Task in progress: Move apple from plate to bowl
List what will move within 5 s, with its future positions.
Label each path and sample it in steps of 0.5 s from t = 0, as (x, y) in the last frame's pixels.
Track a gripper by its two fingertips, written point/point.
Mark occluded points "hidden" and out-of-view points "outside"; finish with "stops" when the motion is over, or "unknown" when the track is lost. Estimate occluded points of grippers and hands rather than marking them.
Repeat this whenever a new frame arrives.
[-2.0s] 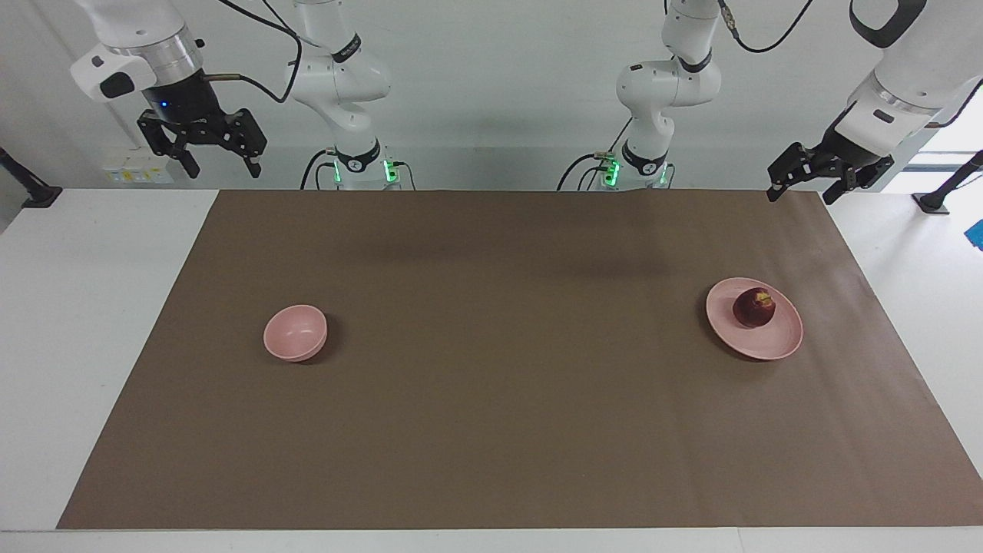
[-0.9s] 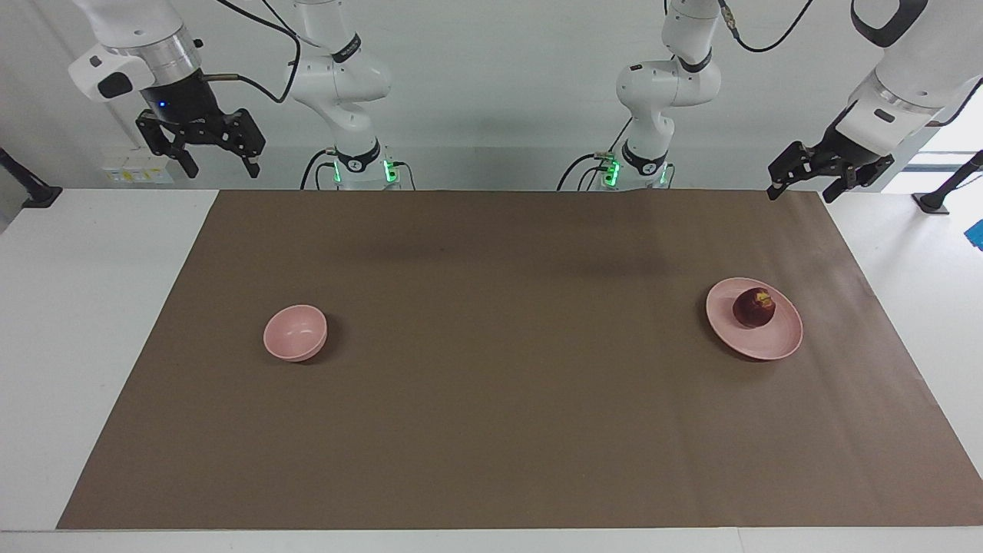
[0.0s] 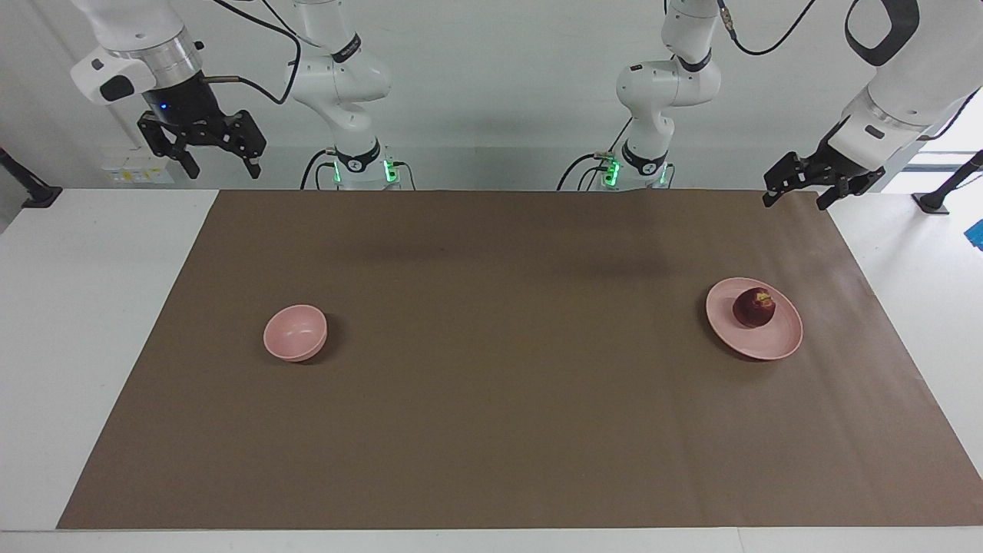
red apple: (754, 307) (754, 307) (754, 307) (754, 307) (754, 307) (756, 309) (755, 309) (753, 309) (749, 306) (729, 271) (689, 254)
robot's left gripper: (769, 204)/(819, 206) (767, 234)/(815, 238) (752, 262)/(797, 267) (737, 290)/(778, 293) (733, 309)/(773, 311) (737, 312)/(769, 314) (736, 314)/(769, 316) (735, 314)/(768, 316) (730, 310)/(762, 312) (713, 269)/(744, 276) (693, 250)/(724, 255)

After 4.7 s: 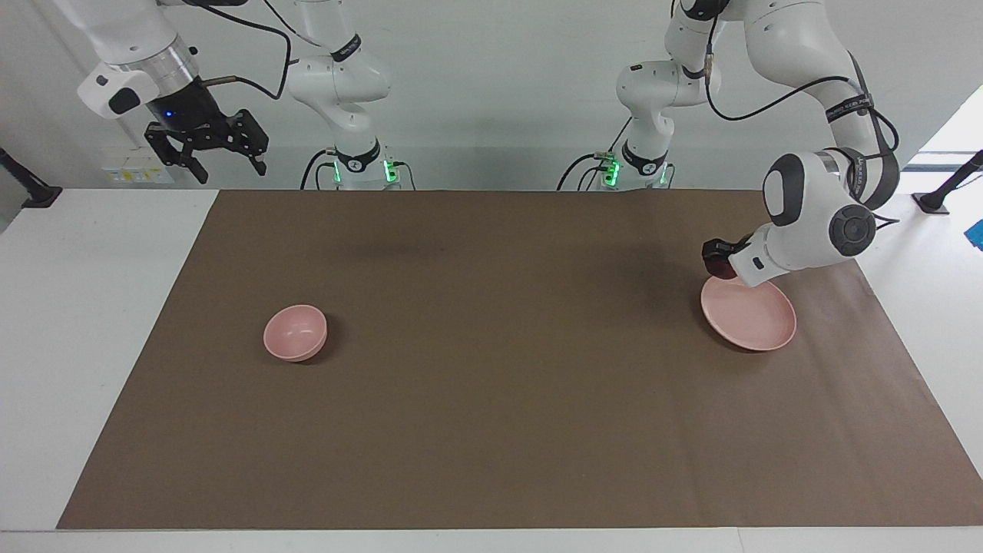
red apple: (722, 260) (673, 252) (624, 244) (558, 235) (480, 225) (429, 218) (389, 211) (367, 202) (351, 192) (342, 190) (341, 190)
robot's left gripper: (708, 259)/(739, 266) (677, 249)/(707, 251) (623, 251)/(648, 242) (538, 245)/(562, 229) (465, 233)/(487, 218) (413, 229)/(428, 208) (379, 227)/(385, 199) (361, 221)/(363, 193) (342, 206)/(344, 179) stops
robot's right gripper: (206, 179)/(261, 172) (213, 182)/(263, 172) (241, 186)/(285, 170) (291, 208)/(322, 184) (322, 225)/(337, 198) (335, 222)/(340, 193) (342, 224)/(347, 193) (348, 223)/(354, 192) (354, 222)/(361, 191) (350, 215)/(355, 184) (350, 211)/(354, 179)

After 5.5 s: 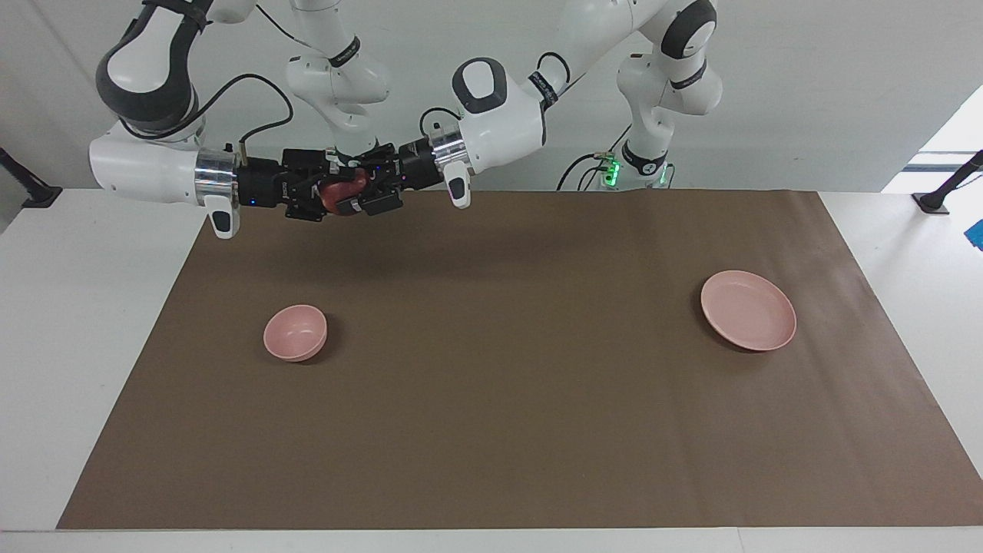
red apple: (342, 192) (344, 192) (341, 199) (320, 224) (293, 261) (280, 296) (278, 319) (286, 322) (291, 325) (292, 328) (294, 332)
robot's left gripper: (337, 206)/(337, 180) (339, 208)/(339, 177) (341, 210)/(342, 179) (371, 240)/(375, 207) (421, 250)/(437, 221) (468, 255)/(494, 233) (544, 264)/(575, 246) (601, 247)/(640, 241) (658, 240)/(701, 245) (688, 243)/(734, 248) (688, 246)/(734, 252)
robot's right gripper: (352, 208)/(356, 176) (354, 207)/(359, 179) (350, 212)/(357, 185) (322, 234)/(337, 212) (277, 275)/(310, 259) (256, 305)/(300, 293) (253, 329)/(296, 318) (266, 329)/(308, 319) (269, 333)/(310, 323) stops

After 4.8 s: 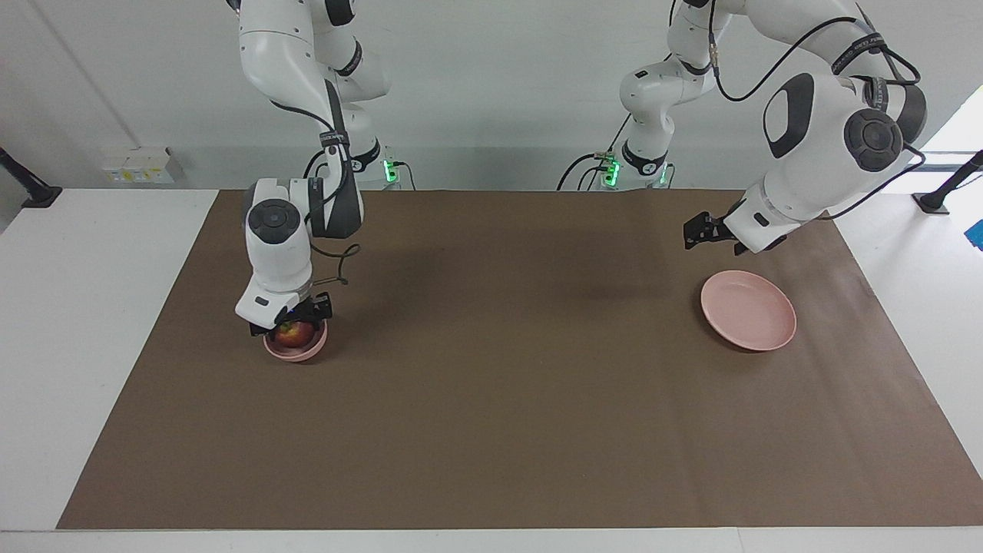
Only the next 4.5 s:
robot's left gripper: (689, 246)/(735, 251) (697, 245)/(745, 249) (720, 207)/(771, 209) (736, 193)/(786, 194) (749, 211)/(801, 211) stops
robot's right gripper: (273, 337)/(313, 328) (269, 337)/(315, 327) (263, 334)/(310, 325) (253, 305)/(304, 299) (224, 232)/(281, 228) (215, 201)/(272, 197) (188, 197)/(244, 193) (192, 190)/(249, 186) (198, 190)/(255, 185) (202, 187)/(260, 183)

